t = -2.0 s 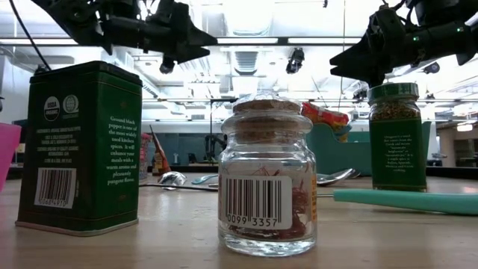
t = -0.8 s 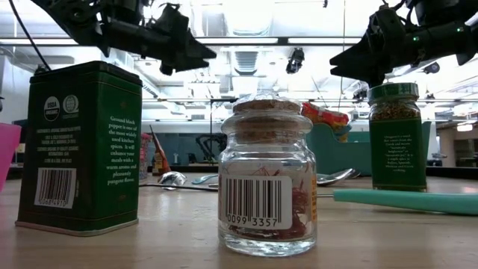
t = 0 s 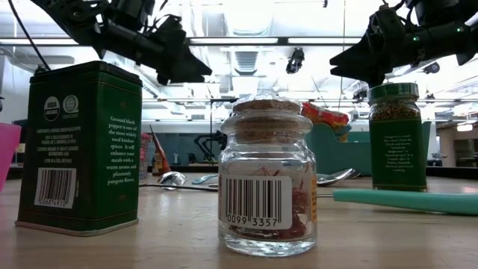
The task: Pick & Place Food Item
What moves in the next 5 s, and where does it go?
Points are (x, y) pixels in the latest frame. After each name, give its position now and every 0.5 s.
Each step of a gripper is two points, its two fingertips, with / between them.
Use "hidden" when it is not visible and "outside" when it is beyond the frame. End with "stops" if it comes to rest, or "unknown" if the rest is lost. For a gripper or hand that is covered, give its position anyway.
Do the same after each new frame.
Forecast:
red and yellow snack bag: (323, 117) (323, 117) (323, 117) (323, 117) (323, 117) (323, 117) (323, 117) (328, 118) (340, 121) (357, 125) (373, 130)
robot's left gripper: (205, 80)/(211, 73) (200, 93)/(205, 87) (199, 95)/(204, 90) stops
robot's right gripper: (329, 63)/(329, 71) (328, 59)/(329, 70) (323, 60)/(327, 67) (297, 84)/(302, 84) (285, 93)/(298, 88) (289, 106)/(297, 94) (293, 113)/(299, 104) (301, 118)/(306, 110) (325, 112)/(330, 102) (356, 110)/(361, 100) (380, 109)/(389, 100)

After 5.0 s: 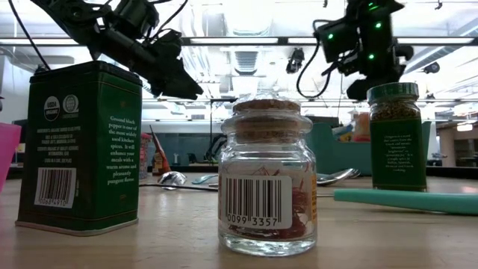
robot's left gripper: (197, 98)/(202, 93) (197, 98)/(202, 93) (197, 98)/(202, 93) (197, 98)/(202, 93) (197, 98)/(202, 93) (197, 98)/(202, 93) (197, 98)/(202, 93) (197, 98)/(202, 93) (196, 99)/(201, 95) (188, 112)/(192, 109) (157, 94)/(171, 92)
robot's right gripper: (380, 109)/(389, 100) (346, 88)/(357, 85) (319, 56)/(324, 63) (335, 45)/(334, 55) (339, 42)/(337, 52) (335, 47)/(334, 58) (328, 58)/(326, 70) (325, 38)/(322, 51) (324, 43)/(321, 55) (323, 47)/(320, 58) (323, 47)/(320, 59)

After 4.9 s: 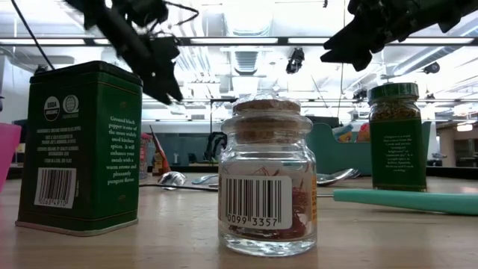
orange snack pouch: (159, 154) (159, 154) (159, 154) (159, 154) (159, 154) (159, 154) (159, 154) (159, 149) (146, 117) (109, 64) hidden
robot's left gripper: (172, 105)/(182, 101) (136, 85)/(158, 80) (133, 97)/(157, 93) (136, 103)/(161, 100) (137, 119)/(162, 116) (141, 137)/(165, 135) (153, 136)/(159, 136) (153, 136)/(153, 136) (147, 102)/(147, 102) (117, 58)/(117, 58) outside

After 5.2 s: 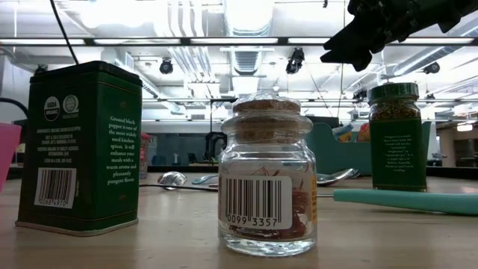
robot's left gripper: outside outside outside outside outside outside/(32, 47) (32, 69)/(89, 61) (97, 88)/(141, 83) (117, 103)/(158, 96) (112, 124)/(153, 117) (110, 140)/(151, 133)

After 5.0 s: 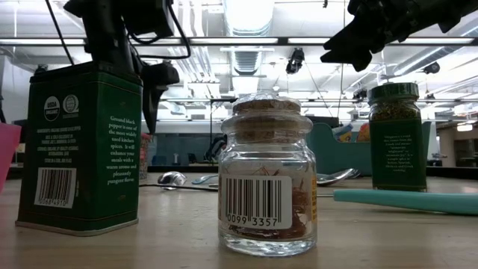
jar with red lid: (138, 156) (137, 156) (136, 156) (134, 155) (133, 129) (92, 68) hidden hidden hidden hidden hidden
robot's left gripper: (110, 140)/(151, 133) (108, 151)/(149, 147) (116, 150)/(140, 148) (114, 146)/(138, 143) (116, 120)/(141, 118) (87, 68)/(117, 66) outside/(24, 27) outside outside outside outside

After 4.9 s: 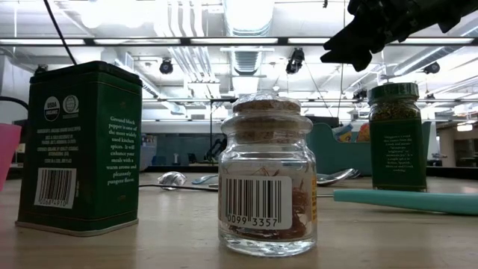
robot's left gripper: outside outside outside outside outside/(11, 44) (74, 75)/(115, 63) (158, 75)/(181, 66) (197, 86)/(217, 79) (246, 92)/(269, 93) (245, 103)/(269, 106) (242, 116)/(266, 119)

